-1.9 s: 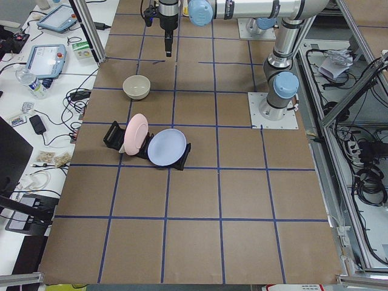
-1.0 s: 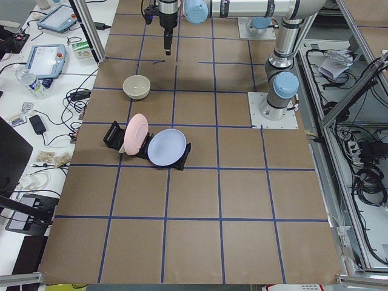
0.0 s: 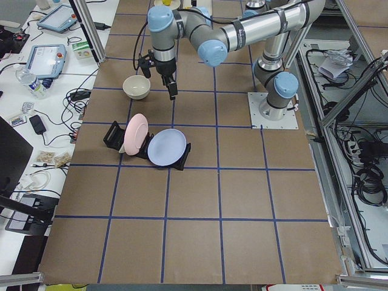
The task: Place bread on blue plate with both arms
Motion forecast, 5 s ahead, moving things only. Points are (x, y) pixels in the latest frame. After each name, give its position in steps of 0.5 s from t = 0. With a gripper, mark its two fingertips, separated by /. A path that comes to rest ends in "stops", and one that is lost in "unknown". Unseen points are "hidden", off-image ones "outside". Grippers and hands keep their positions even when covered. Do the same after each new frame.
blue plate: (167, 147) (167, 147) (167, 147) (167, 147) (167, 147) (167, 146) (170, 145) (173, 140) (177, 119) (181, 98) (181, 77)
left gripper: (172, 100)/(175, 96) (173, 123)/(176, 119) (173, 146)/(177, 142) (174, 169)/(178, 165) (175, 166)/(178, 163) (176, 163)/(179, 161) (180, 163)/(182, 161) (182, 158)/(184, 156) (186, 137)/(188, 134) (189, 116)/(191, 113) (189, 94)/(190, 92)

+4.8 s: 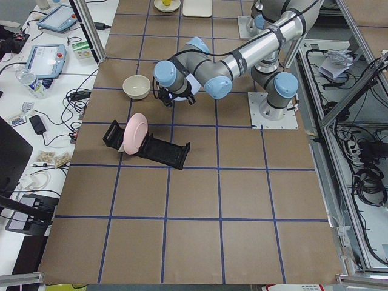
blue plate: (184, 85) (177, 66) (171, 50) (177, 60) stops
yellow ridged bread: hidden hidden (175, 2) (175, 7) (174, 16) (174, 31) (175, 50) (175, 53) (176, 56) stops
left gripper: (192, 104)/(193, 101) (185, 81)/(186, 79) (179, 62)/(180, 60) (181, 70)/(182, 68) (178, 68)/(179, 65) (177, 62)/(178, 59) (181, 52)/(181, 49) (181, 50)/(181, 46) (182, 47)/(182, 44) stops
right gripper: outside outside (177, 5)/(177, 1) (177, 10)/(177, 6) (176, 19)/(176, 15) (175, 34)/(175, 29) (175, 52)/(176, 47) outside outside outside outside

